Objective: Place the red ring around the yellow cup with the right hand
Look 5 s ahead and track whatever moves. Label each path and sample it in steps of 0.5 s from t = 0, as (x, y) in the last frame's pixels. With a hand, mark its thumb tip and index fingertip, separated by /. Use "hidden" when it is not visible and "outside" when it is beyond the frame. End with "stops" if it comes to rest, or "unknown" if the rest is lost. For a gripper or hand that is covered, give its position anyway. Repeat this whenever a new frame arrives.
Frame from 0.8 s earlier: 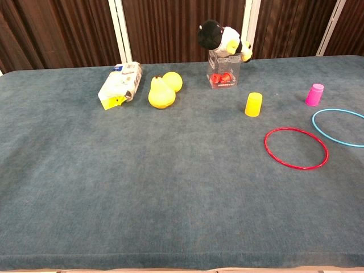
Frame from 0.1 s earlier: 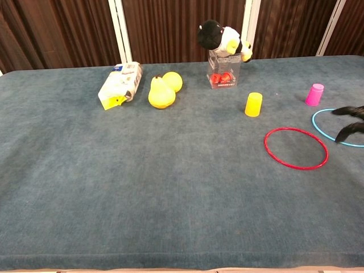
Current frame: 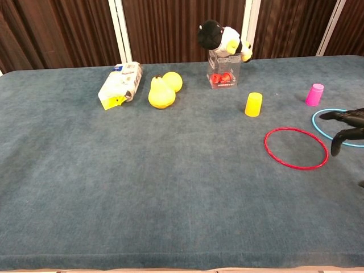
red ring: (296, 148) (296, 148) (296, 148) (297, 149) (295, 145) (287, 119) (273, 85) (263, 91) (261, 112) stops
right robot hand: (358, 184)/(333, 155) (319, 173)/(312, 164) (316, 172)/(314, 167) (317, 172)/(314, 168) (315, 167)/(313, 163) (307, 139)/(306, 135) (290, 104)/(289, 100) (281, 98)/(274, 87) (288, 103)/(270, 76) outside outside

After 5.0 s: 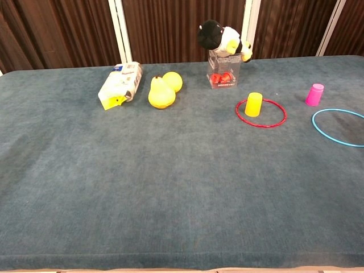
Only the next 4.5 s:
light blue ring: (346, 128) (346, 128) (346, 128) (347, 128) (348, 129) (348, 129) (353, 123) (353, 112) (340, 95) (328, 85)
right robot hand: outside outside outside (363, 149)/(363, 143) (363, 150)/(363, 145) (363, 150)/(363, 146) (363, 150)/(363, 146) (363, 142)/(362, 138) (351, 123)/(349, 119) (337, 110)/(335, 107)

